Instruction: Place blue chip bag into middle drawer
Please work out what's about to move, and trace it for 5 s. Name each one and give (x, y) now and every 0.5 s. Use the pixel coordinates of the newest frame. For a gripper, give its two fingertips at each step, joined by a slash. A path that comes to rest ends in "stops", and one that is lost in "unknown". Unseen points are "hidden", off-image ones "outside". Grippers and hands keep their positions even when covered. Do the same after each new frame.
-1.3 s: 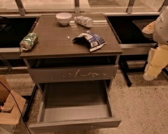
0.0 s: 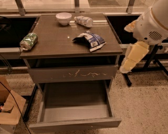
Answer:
blue chip bag: (90, 41) (90, 41) (90, 41) (90, 41) (90, 41) (90, 41) (90, 41) (90, 39) (88, 38) (85, 37) (83, 37)
robot gripper with yellow fingers: (123, 71)/(125, 29) (113, 68)/(115, 29) (103, 64)/(105, 30) (93, 65)/(101, 31) (86, 60)/(96, 29) (83, 52)/(93, 27) (83, 48)/(92, 27) (84, 45)/(90, 29) (84, 41)/(88, 31) (85, 38)/(86, 33) (83, 37)/(84, 34)

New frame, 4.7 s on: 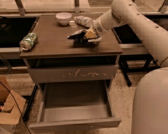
blue chip bag: (85, 37) (82, 38) (84, 45) (86, 55) (87, 69) (87, 78) (86, 80) (85, 83) (85, 90) (86, 95) (87, 100)
robot gripper with yellow fingers: (85, 37)/(85, 34) (83, 38)/(83, 35) (86, 44)/(86, 40) (89, 54)/(88, 49) (89, 67)/(89, 63) (89, 77)/(89, 73) (88, 79)/(88, 75) (87, 82)/(87, 78) (86, 88)/(86, 84) (87, 94)/(87, 90) (88, 99)/(88, 95)

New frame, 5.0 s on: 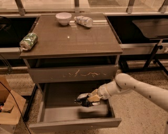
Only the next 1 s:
blue chip bag: (87, 100) (88, 104) (88, 109)
robot gripper with yellow fingers: (88, 99)/(88, 95) (89, 103)/(89, 100) (89, 108)/(89, 104)

